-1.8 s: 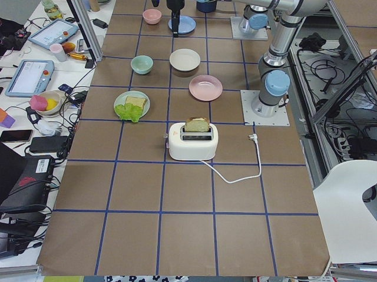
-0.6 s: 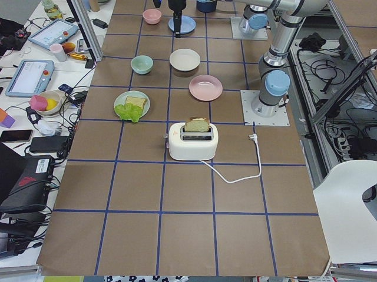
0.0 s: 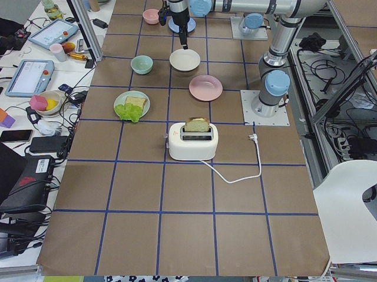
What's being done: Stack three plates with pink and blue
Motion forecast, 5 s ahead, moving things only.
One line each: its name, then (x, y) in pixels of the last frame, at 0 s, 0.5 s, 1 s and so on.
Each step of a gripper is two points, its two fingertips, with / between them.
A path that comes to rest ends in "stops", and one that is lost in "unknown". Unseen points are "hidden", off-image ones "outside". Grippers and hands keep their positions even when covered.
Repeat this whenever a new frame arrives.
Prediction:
pink plate: (206, 88) (206, 88) (206, 88) (206, 88) (206, 88) (206, 88) (206, 88) (202, 84) (196, 78) (191, 71) (188, 64)
left gripper: (186, 49)/(185, 46) (189, 62)/(188, 58) (194, 72)/(194, 68) (201, 81)/(201, 78) (203, 81)/(203, 78) (204, 81)/(204, 78) (204, 80)/(204, 79) (201, 75)/(201, 73) (195, 66)/(196, 65) (191, 58)/(191, 56) (188, 51)/(189, 49)

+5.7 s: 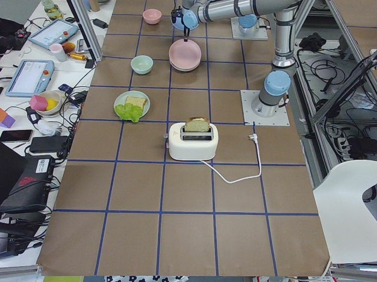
blue plate: (185, 21) (185, 21) (186, 21) (188, 25) (191, 31) (190, 41) (189, 52) (189, 54) (188, 54) (187, 54) (185, 53)
left gripper: (186, 41)/(186, 40) (184, 42)/(184, 40) (183, 42)/(183, 39) (181, 42)/(181, 39) (179, 42)/(179, 39) stops
right gripper: (187, 12)/(187, 11) (187, 12)/(187, 11) (188, 13)/(188, 11) (191, 17)/(191, 16) (193, 22)/(193, 21) (192, 33)/(192, 32) (191, 43)/(191, 42) (190, 46)/(190, 44) (189, 46)/(189, 45) (187, 46)/(187, 44) (184, 46)/(184, 44)

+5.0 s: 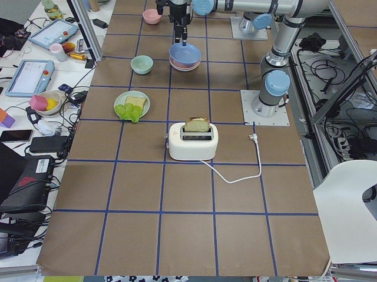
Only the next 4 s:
right gripper: (184, 46)/(184, 44) (184, 45)/(184, 42) (183, 43)/(183, 41) (181, 40)/(181, 37) (178, 29)/(178, 26) (178, 27)/(178, 25) stops

